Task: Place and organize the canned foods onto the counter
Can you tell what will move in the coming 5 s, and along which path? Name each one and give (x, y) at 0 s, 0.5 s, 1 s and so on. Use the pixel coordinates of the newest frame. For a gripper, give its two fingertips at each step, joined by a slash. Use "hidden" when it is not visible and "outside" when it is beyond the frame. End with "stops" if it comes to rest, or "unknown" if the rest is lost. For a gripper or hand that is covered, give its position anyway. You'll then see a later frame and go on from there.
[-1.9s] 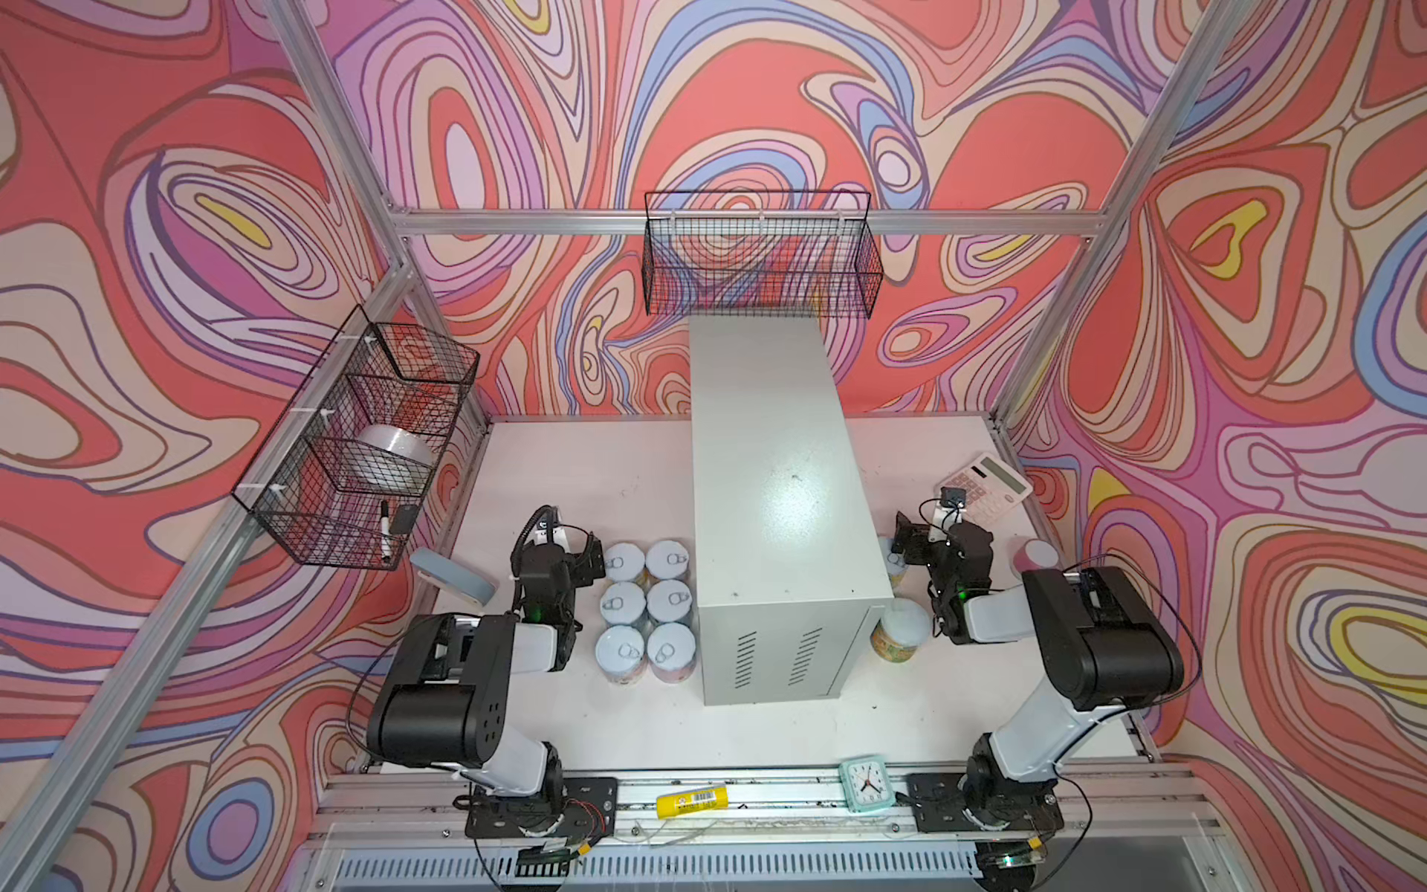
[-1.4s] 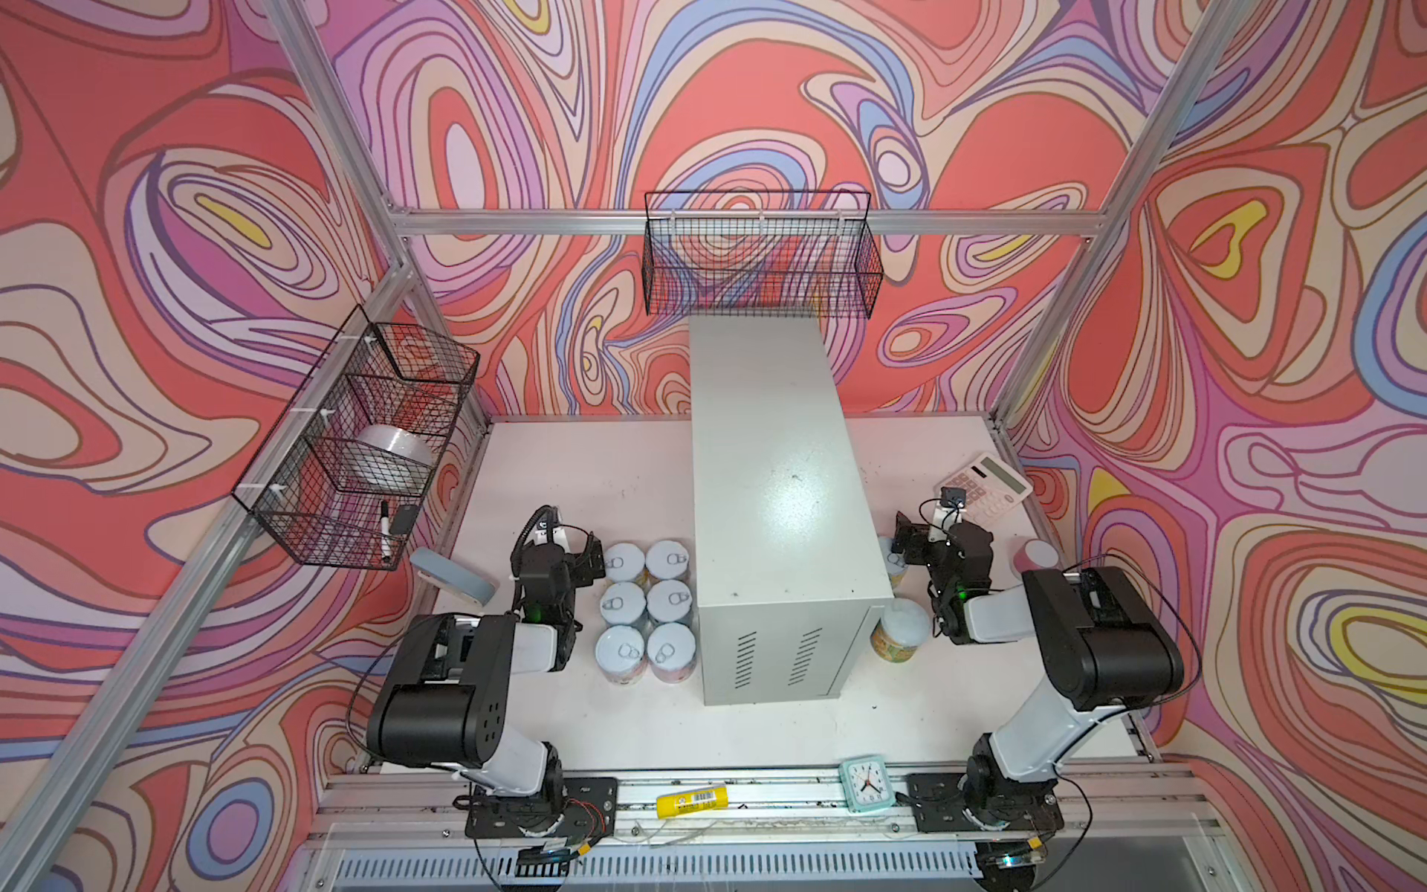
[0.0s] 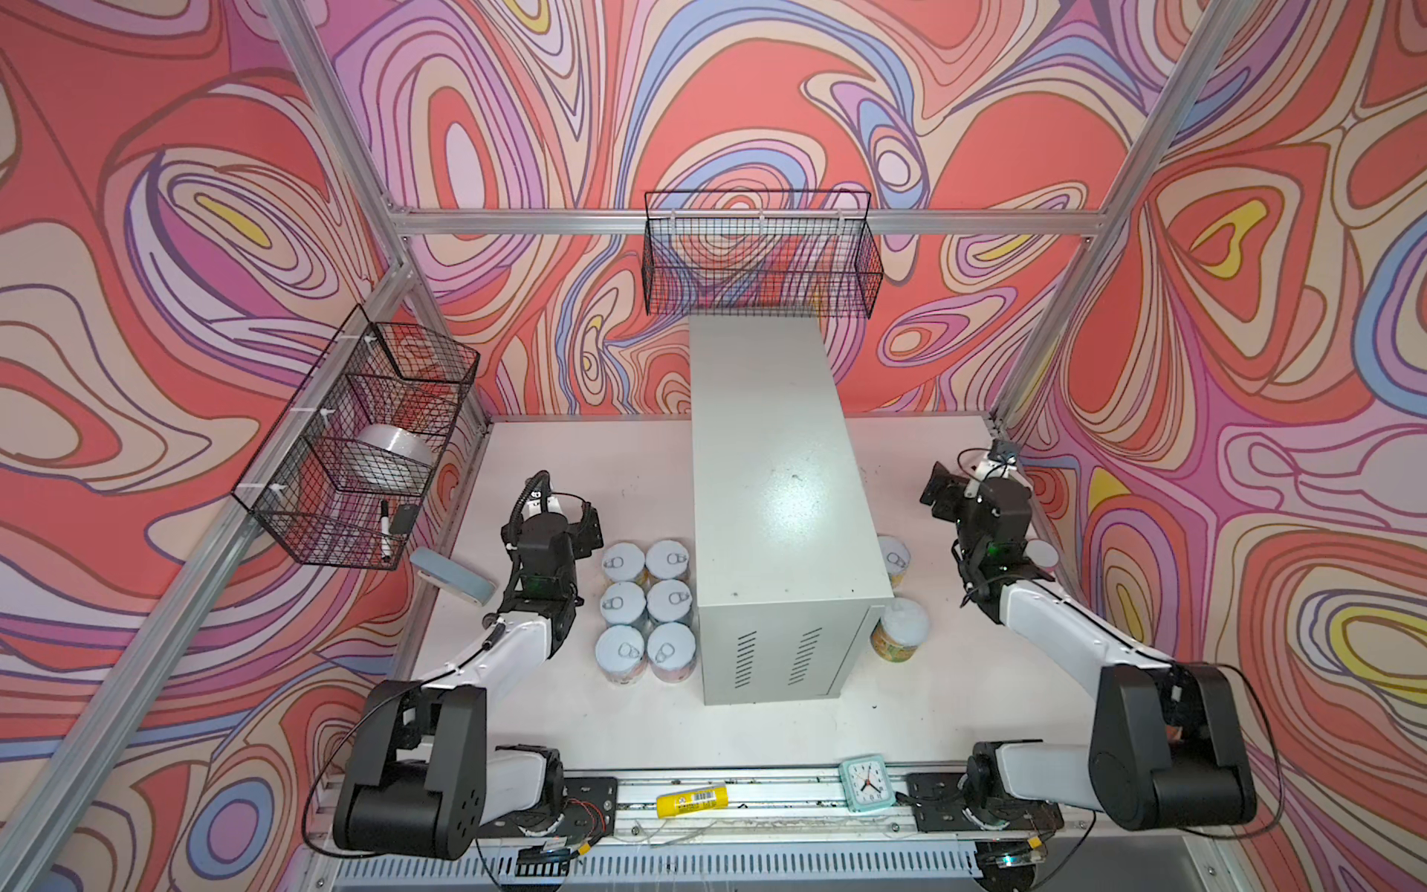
robot's left gripper: (525, 515)/(582, 505) (557, 502)/(617, 491) (583, 528)/(639, 517) (588, 535)/(643, 524) (590, 534)/(644, 523) (595, 536)/(648, 524) (596, 538)/(648, 526) (596, 537)/(648, 526) (597, 537)/(648, 526) (597, 540)/(647, 529) (588, 524)/(640, 511)
robot's right gripper: (936, 466)/(989, 481) (900, 527)/(955, 543) (908, 595)/(960, 619) (900, 634)/(949, 657) (883, 636)/(931, 656) (896, 624)/(946, 648) (895, 602)/(946, 625) (892, 601)/(938, 621) (895, 607)/(937, 626) (908, 562)/(954, 580) (923, 408)/(976, 423)

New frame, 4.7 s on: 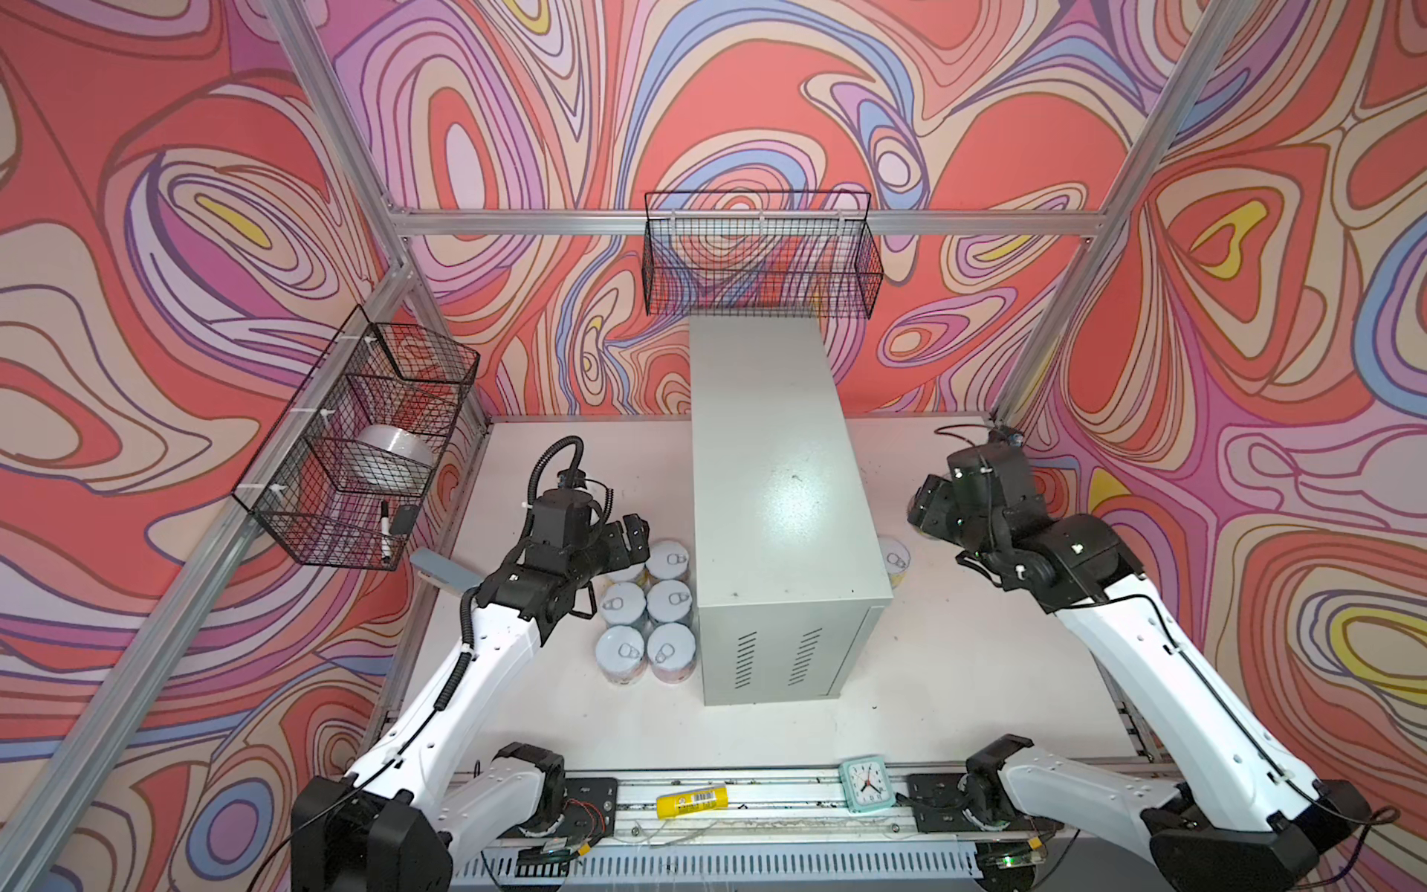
yellow can with white lid: hidden hidden (821, 381) (811, 388) (798, 398) (796, 404) (797, 403) (800, 398) (795, 390) (782, 370) (760, 341)
robot's right gripper: (920, 495)/(969, 513) (908, 373)/(962, 384) (839, 359)/(889, 360) (798, 385)/(847, 380) (776, 394)/(824, 387) (761, 380)/(821, 372) (779, 384)/(842, 371) (799, 438)/(841, 428) (785, 419)/(825, 412) (768, 387)/(806, 382) (749, 360)/(785, 356)

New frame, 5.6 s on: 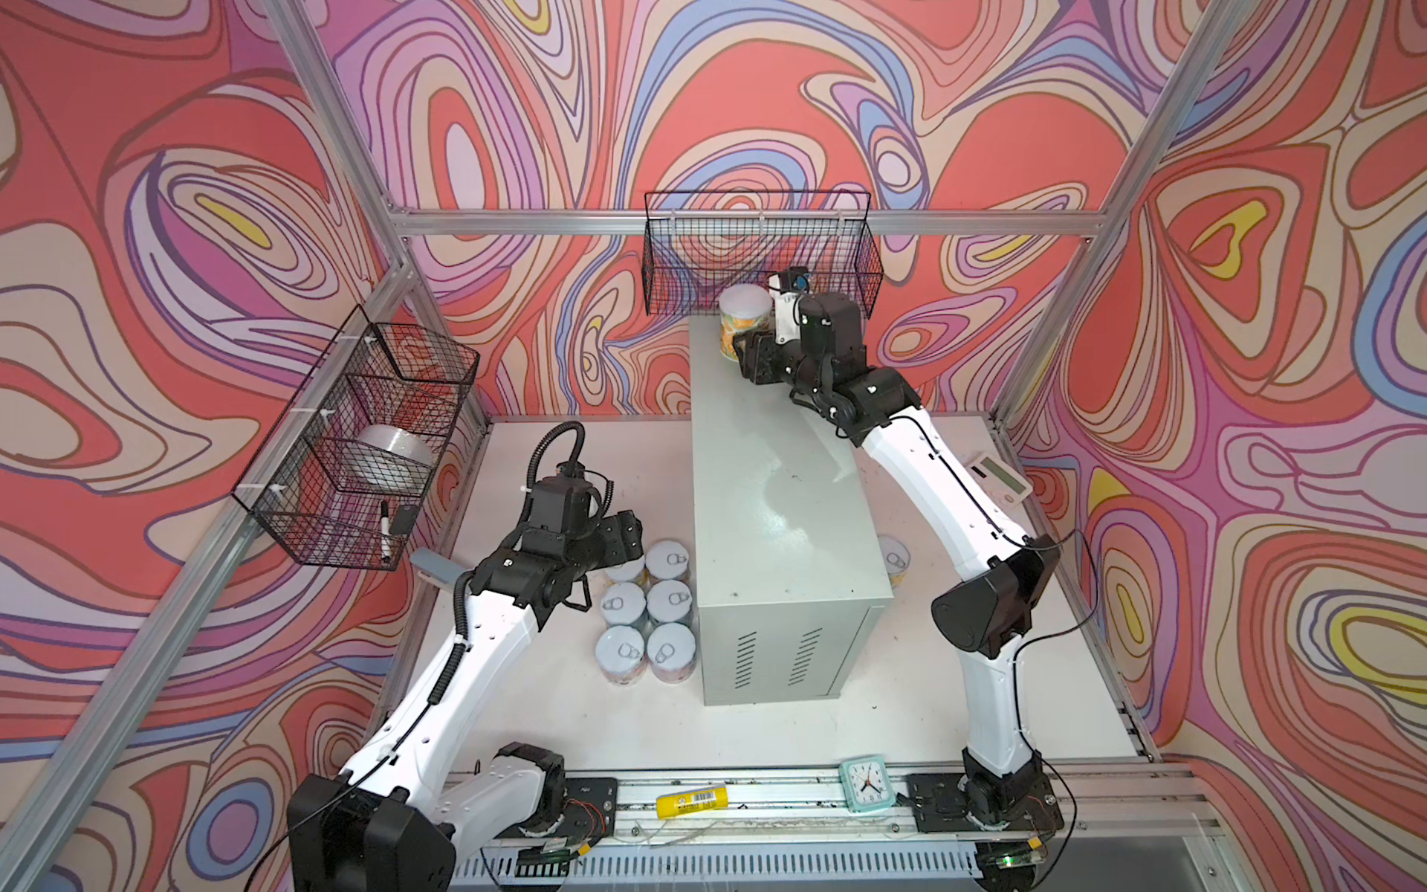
robot's right gripper: (736, 339)/(766, 337) (731, 328)/(760, 327) (732, 332)/(761, 332) (854, 355)/(902, 353) (909, 519)/(969, 519) (872, 595)/(923, 600) (848, 609)/(895, 614) (837, 607)/(885, 610) (833, 592)/(881, 595) stops

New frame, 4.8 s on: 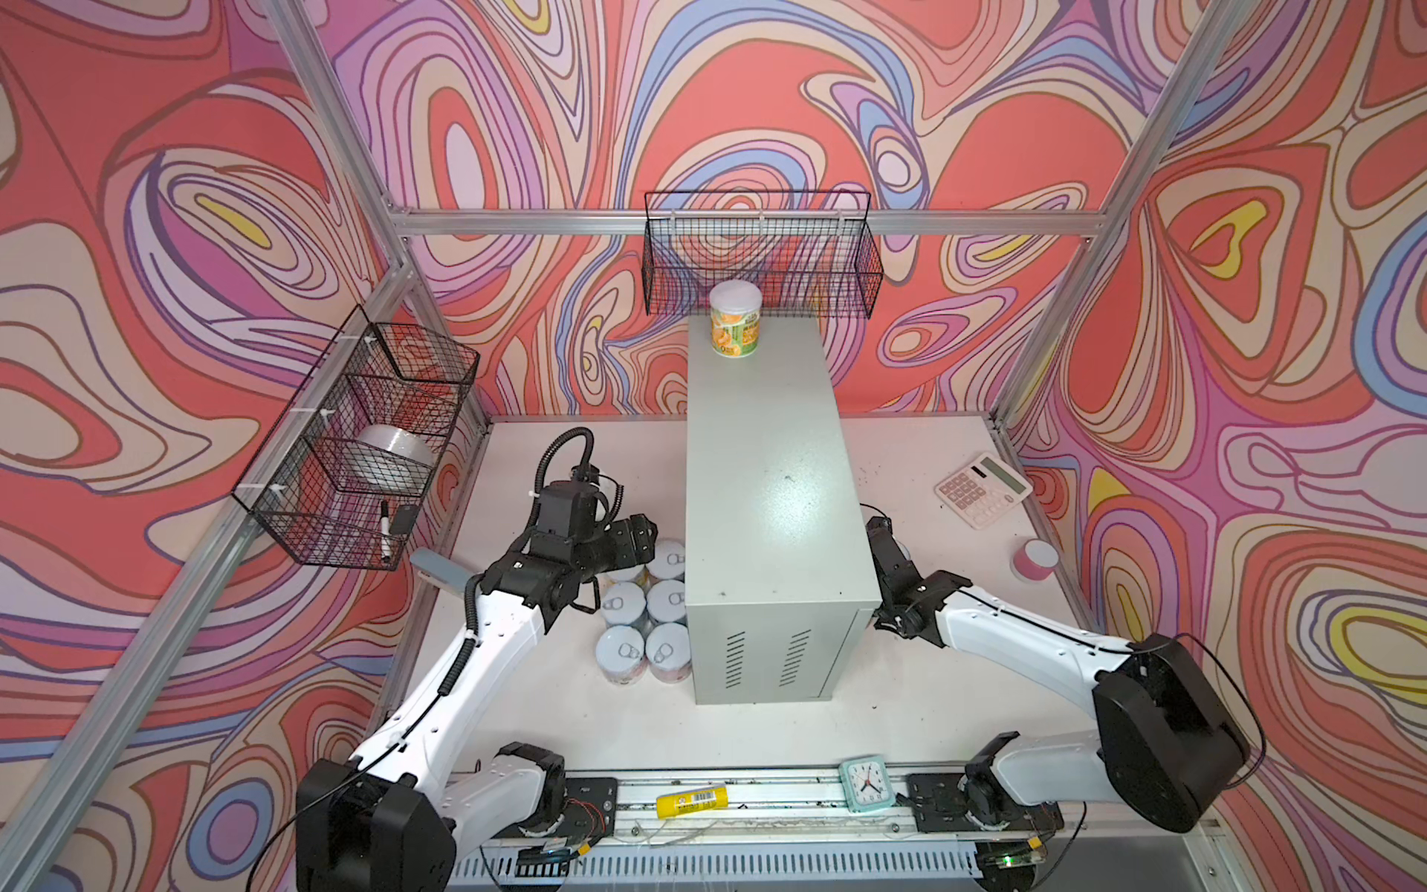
dark blue can: hidden hidden hidden hidden (907, 480) (877, 434) (822, 433) (801, 429) stops
robot's right gripper: (833, 585)/(881, 590) (835, 577)/(874, 582) (839, 584)/(877, 588) (861, 533)/(904, 536) (912, 444)/(964, 443) (851, 405)/(899, 394) (798, 419)/(844, 401) (779, 416)/(825, 398) (766, 387)/(824, 366) (827, 371)/(880, 354) (806, 449)/(844, 437)

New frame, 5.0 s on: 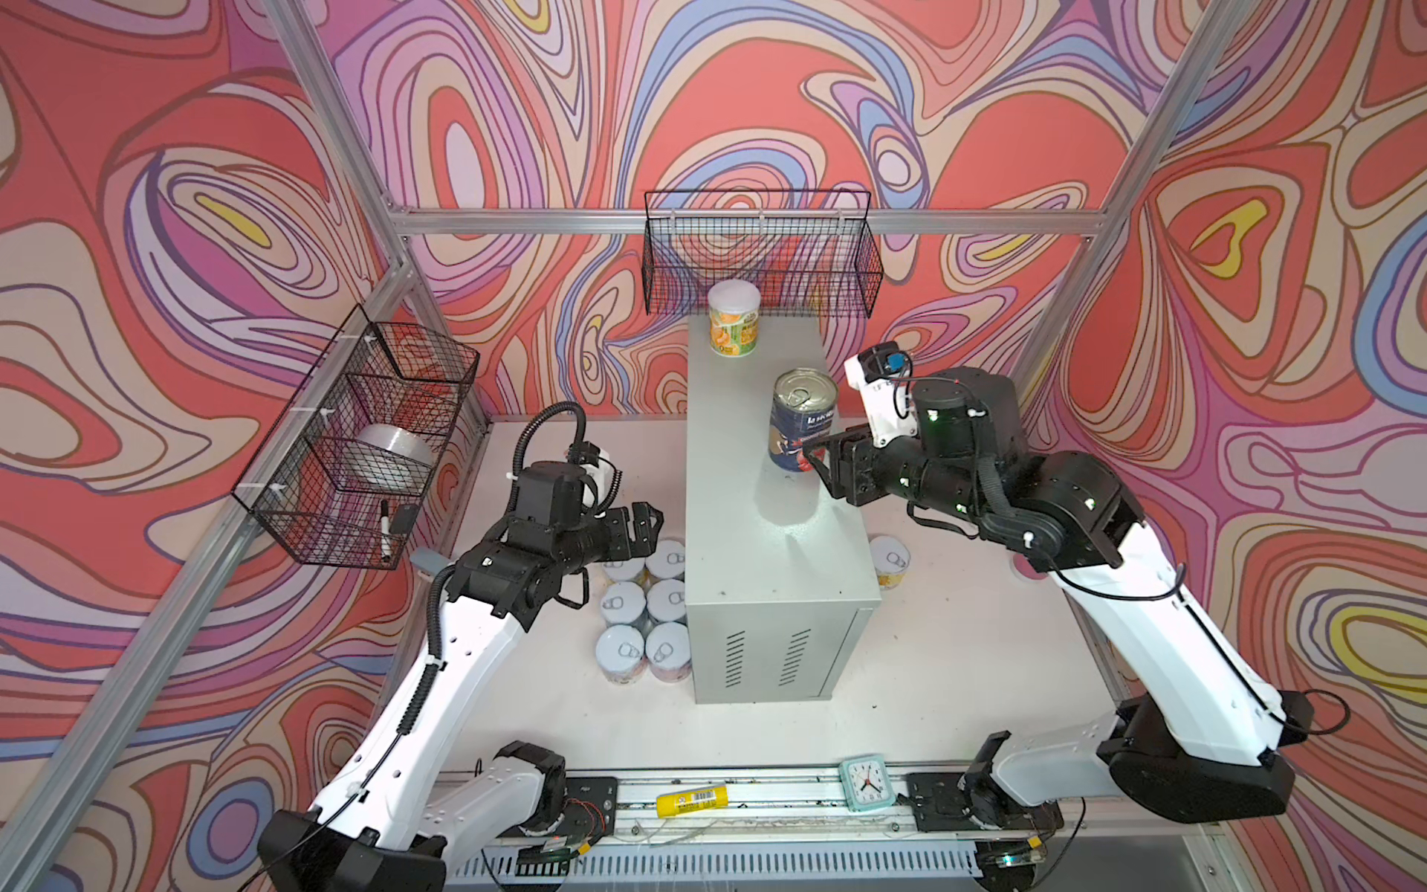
dark blue can: (800, 419) (798, 419) (802, 382) (796, 351) (788, 331) (789, 319) stops
robot's left gripper: (608, 522)/(660, 519) (609, 523)/(661, 519) (611, 523)/(662, 519) (613, 522)/(662, 519) (614, 522)/(662, 519) (614, 523)/(662, 520) (611, 522)/(662, 519) (604, 552)/(656, 547) (581, 631)/(634, 620) (583, 666)/(635, 654) (590, 679)/(639, 668)
robot's right gripper: (806, 449)/(844, 437) (786, 432)/(826, 421) (794, 400)/(830, 394) (791, 366)/(820, 362) (784, 345)/(811, 343) (785, 336)/(811, 335) (781, 336)/(816, 335) (861, 393)/(908, 394) (874, 518)/(920, 523) (870, 538)/(913, 545) (869, 540)/(912, 547)

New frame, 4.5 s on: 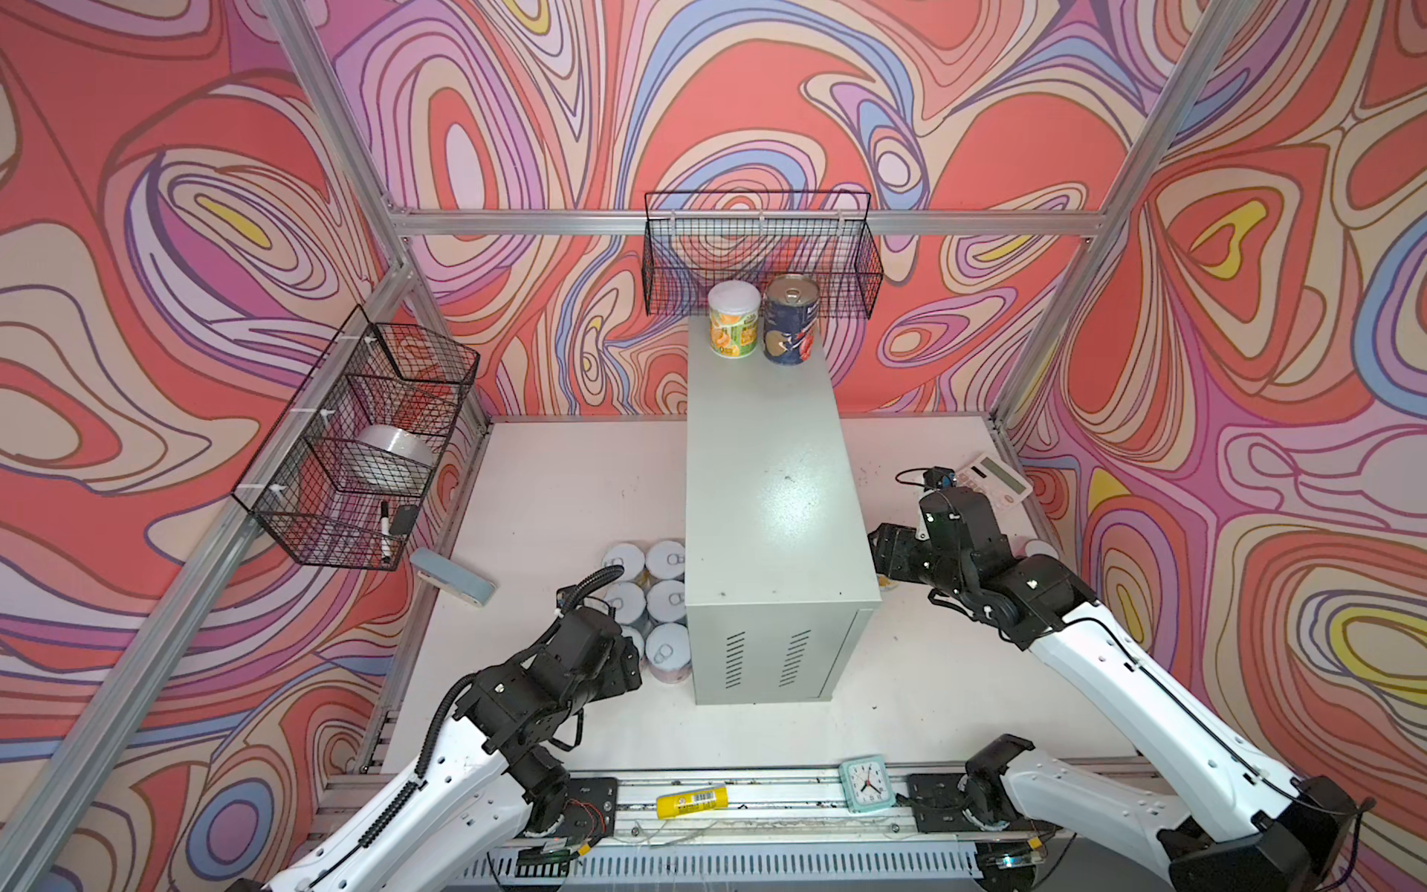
pale can with silver pull-tab lid: (620, 653) hidden hidden hidden hidden hidden (620, 604) hidden hidden hidden hidden
robot's left gripper: (583, 666)/(635, 654) (590, 679)/(639, 668) (597, 670)/(644, 659) (593, 663)/(641, 651) (597, 661)/(635, 652) (596, 651)/(639, 642) (583, 608)/(632, 603) (598, 519)/(652, 522) (644, 435)/(699, 448) (712, 412)/(761, 429) (725, 410)/(772, 427)
robot's right gripper: (870, 538)/(913, 545) (869, 540)/(912, 547) (870, 538)/(913, 545) (865, 535)/(908, 542) (864, 536)/(905, 543) (867, 534)/(908, 541) (878, 532)/(919, 539) (903, 505)/(947, 515) (918, 471)/(965, 480) (915, 450)/(962, 459) (911, 447)/(958, 455)

